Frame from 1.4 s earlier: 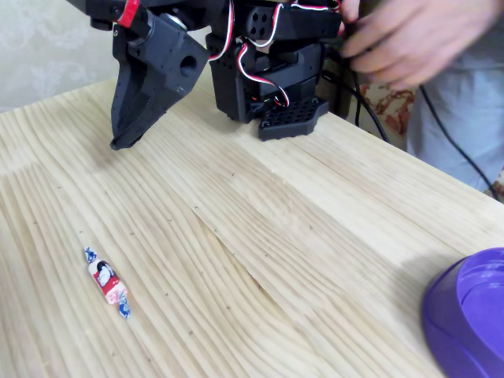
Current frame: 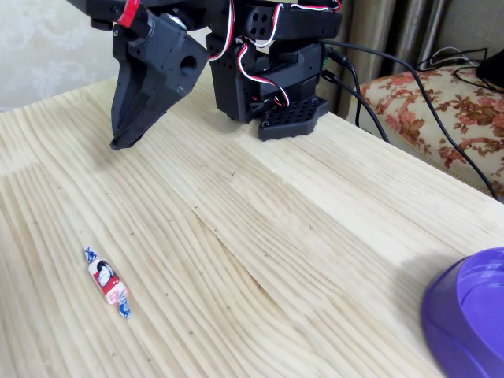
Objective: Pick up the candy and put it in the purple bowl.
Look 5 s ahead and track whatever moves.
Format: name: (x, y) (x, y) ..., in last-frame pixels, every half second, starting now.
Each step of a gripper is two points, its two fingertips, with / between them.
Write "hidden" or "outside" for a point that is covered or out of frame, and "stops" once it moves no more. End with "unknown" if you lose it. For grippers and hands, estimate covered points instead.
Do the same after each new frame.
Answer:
black robot gripper: (126, 145)/(113, 146) (126, 145)/(113, 146) (126, 145)/(113, 146) (126, 145)/(113, 146) (120, 145)/(110, 148) (106, 144)/(101, 151) (91, 143)/(91, 153) (81, 162)/(93, 170) (77, 211)/(112, 208) (68, 254)/(127, 241) (43, 276)/(126, 252)

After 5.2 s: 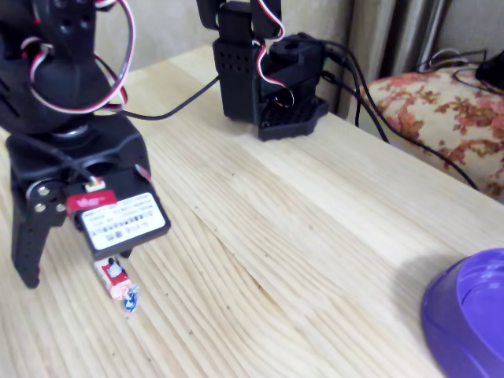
wrapped candy: (113, 277) (109, 282) (105, 285) (100, 287) (96, 289) (97, 288) (101, 285) (105, 282) (78, 176) hidden hidden
black robot gripper: (32, 285)/(125, 256) (25, 301)/(123, 271) (30, 308)/(120, 281) (52, 301)/(113, 285) (73, 294)/(107, 288) (84, 289)/(107, 287) (88, 286)/(111, 283) (91, 282)/(114, 278) (67, 170)/(93, 172) outside outside

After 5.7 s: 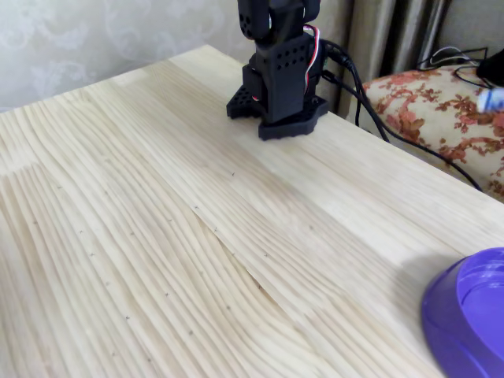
wrapped candy: (501, 99) hidden hidden (497, 312) stops
black robot gripper: outside outside outside outside outside outside (249, 93)/(261, 102) outside outside outside (81, 43)/(74, 50)

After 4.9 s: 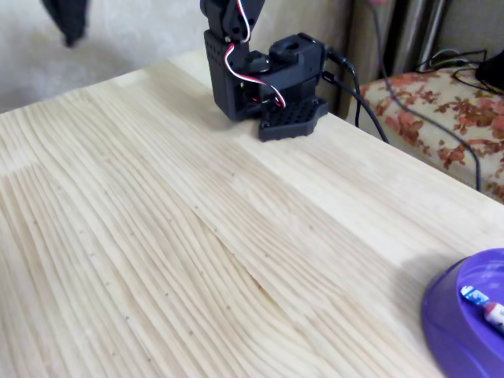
black robot gripper: (76, 39)/(69, 45) (98, 63)/(93, 70) (119, 87)/(116, 95) (140, 111)/(139, 120) (138, 123)/(133, 130) (135, 136)/(126, 140) (133, 148)/(119, 150) stops

